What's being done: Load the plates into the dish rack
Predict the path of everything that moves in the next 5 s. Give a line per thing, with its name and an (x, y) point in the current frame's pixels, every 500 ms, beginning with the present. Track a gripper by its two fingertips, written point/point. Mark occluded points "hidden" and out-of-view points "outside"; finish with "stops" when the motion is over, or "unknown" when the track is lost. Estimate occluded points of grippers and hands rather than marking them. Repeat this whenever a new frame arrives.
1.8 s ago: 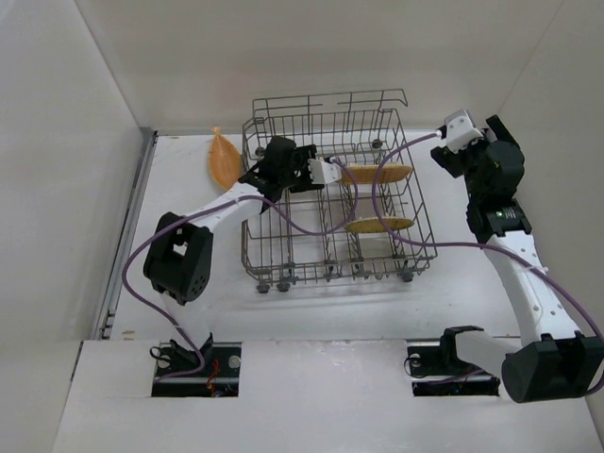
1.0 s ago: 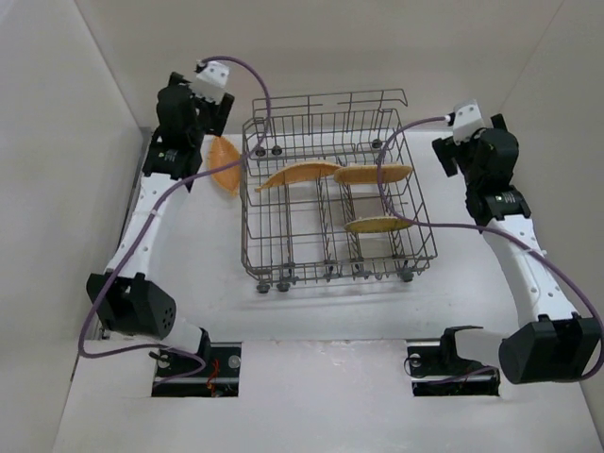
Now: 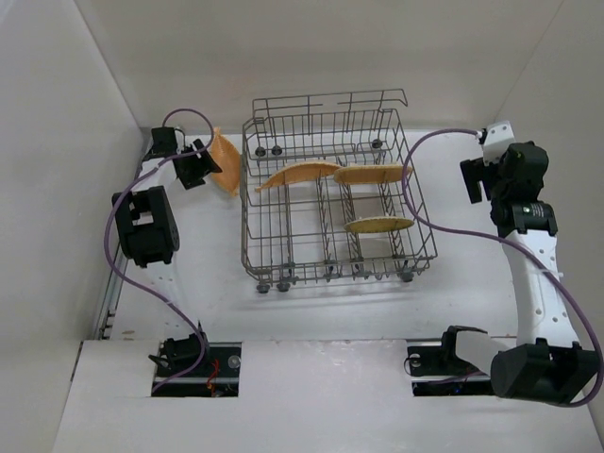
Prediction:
orange fish-shaped plate: (225, 162) (225, 162) (222, 165) (220, 166) (220, 166) (220, 166) (227, 165) (213, 168) (198, 131) (274, 141) (302, 178)
robot's left gripper: (205, 181)/(220, 170) (212, 169)/(225, 160) (208, 173)/(221, 163) (200, 164)/(215, 154) (192, 173)/(208, 163) (200, 172)/(214, 165) (217, 173)/(221, 171) (203, 169)/(204, 168) (179, 132)/(182, 131) (257, 122)/(259, 124) (298, 176)/(299, 178)
robot's right gripper: (481, 182)/(522, 172) (484, 191)/(525, 180) (481, 186)/(521, 174) (469, 185)/(507, 170) (470, 182)/(508, 167) (472, 178)/(510, 163) (473, 176)/(511, 161) (468, 176)/(504, 159) (463, 184)/(500, 168) (466, 192)/(504, 177) (466, 202)/(504, 189)

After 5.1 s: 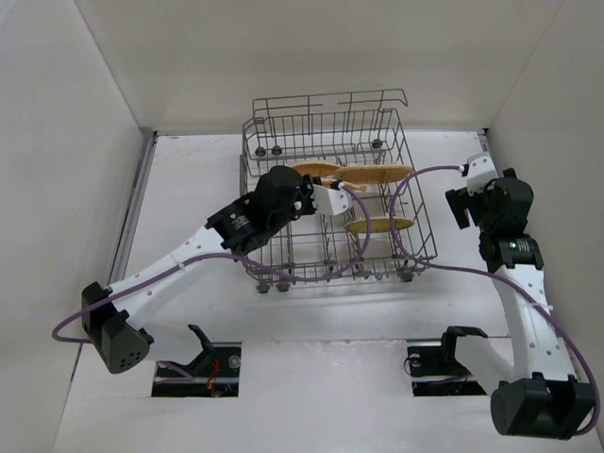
orange fish-shaped plate: (310, 189) (312, 191) (308, 205) (308, 198) (310, 200) (313, 204) (313, 207) (309, 210) stops
robot's left gripper: (302, 180)/(303, 183) (309, 179)/(309, 182) (302, 191)/(302, 193) (302, 185)/(302, 188) (305, 186)/(305, 189) (310, 194)/(310, 197) (308, 198)/(309, 200) (302, 200)/(302, 202) (291, 190)/(300, 215) (302, 143)/(318, 171) (213, 76)/(255, 95)
robot's right gripper: (466, 204)/(504, 191) (465, 207)/(503, 194) (465, 209)/(504, 196) (469, 211)/(508, 199) (470, 210)/(509, 198) (473, 205)/(512, 192) (478, 204)/(517, 191) (474, 203)/(512, 189) (472, 200)/(509, 186) (463, 189)/(500, 175) (450, 175)/(488, 165)

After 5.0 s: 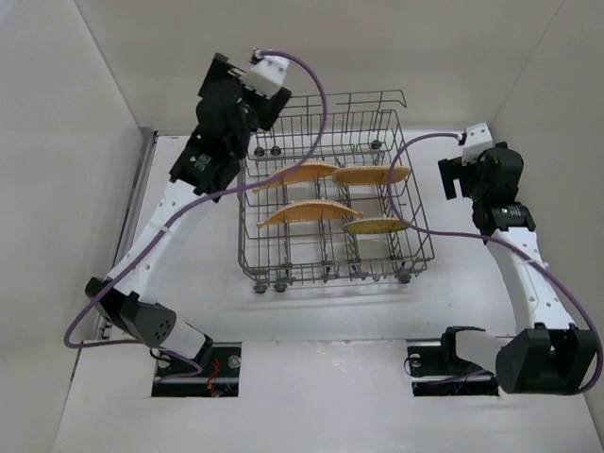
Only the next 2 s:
robot's left gripper: (221, 72)/(263, 94) (140, 174)/(176, 167) (159, 194)/(191, 184) (171, 192)/(204, 187) (178, 188)/(212, 189)
robot's right gripper: (451, 177)/(489, 166) (453, 163)/(488, 163) (451, 179)/(483, 185) (452, 183)/(485, 190) (458, 180)/(492, 185)

